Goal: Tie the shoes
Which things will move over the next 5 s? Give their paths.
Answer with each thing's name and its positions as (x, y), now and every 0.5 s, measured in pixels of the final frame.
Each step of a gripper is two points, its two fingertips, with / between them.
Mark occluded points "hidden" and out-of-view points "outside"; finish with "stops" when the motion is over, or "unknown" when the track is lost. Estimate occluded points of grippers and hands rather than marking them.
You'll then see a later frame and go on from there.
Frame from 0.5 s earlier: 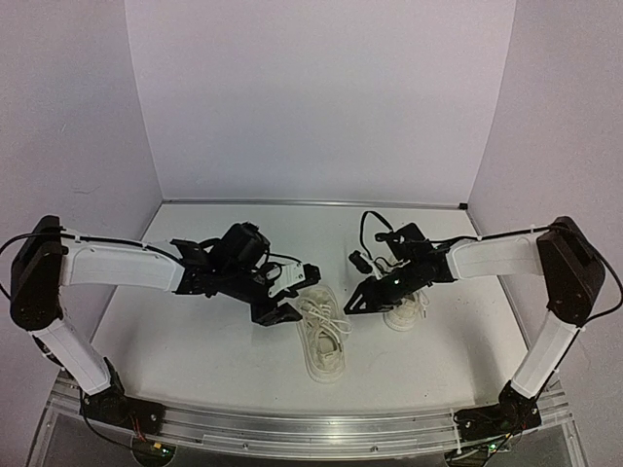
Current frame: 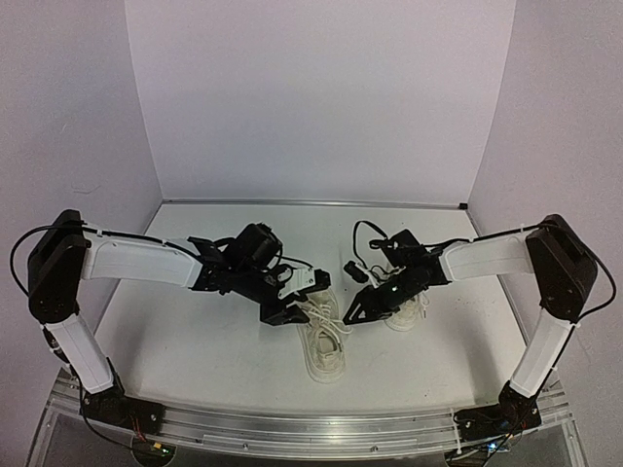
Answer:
left gripper: (310, 321)/(308, 318) (306, 317)/(305, 314) (303, 314)/(302, 311) (297, 317)/(296, 314) (291, 324)/(289, 321) (308, 321)/(306, 318) (323, 343)/(322, 340) (315, 345)/(315, 342) (320, 343)/(320, 338) (306, 296)/(301, 280) (306, 288)/(300, 268)
right gripper: (345, 324)/(343, 320) (341, 325)/(339, 321) (338, 326)/(336, 322) (336, 326)/(334, 322) (335, 326)/(333, 322) (335, 326)/(333, 322) (335, 326)/(333, 322) (335, 326)/(333, 322) (335, 326)/(333, 322) (334, 326)/(332, 322) (331, 320)/(329, 316)

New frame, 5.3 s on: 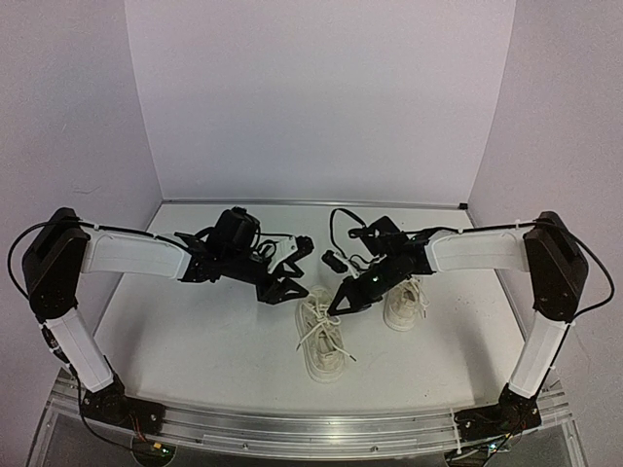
white lace-up sneaker: (322, 334) (322, 334) (322, 334) (322, 333) (321, 332) (319, 331) (316, 329) (315, 328) stops
left gripper: (309, 294)/(304, 273) (310, 306)/(308, 295) (309, 314)/(308, 311) (296, 314)/(295, 311) (285, 315)/(284, 312) (282, 315)/(281, 312) (278, 314)/(277, 311) (275, 313)/(274, 310) (272, 312)/(271, 309) (289, 310)/(287, 308) (288, 283)/(285, 281)
right gripper: (329, 315)/(327, 311) (327, 313)/(325, 310) (329, 312)/(327, 309) (342, 317)/(341, 314) (353, 321)/(351, 317) (352, 321)/(350, 318) (351, 322)/(349, 318) (350, 321)/(349, 318) (348, 323)/(346, 319) (337, 325)/(335, 321) (346, 292)/(344, 288)

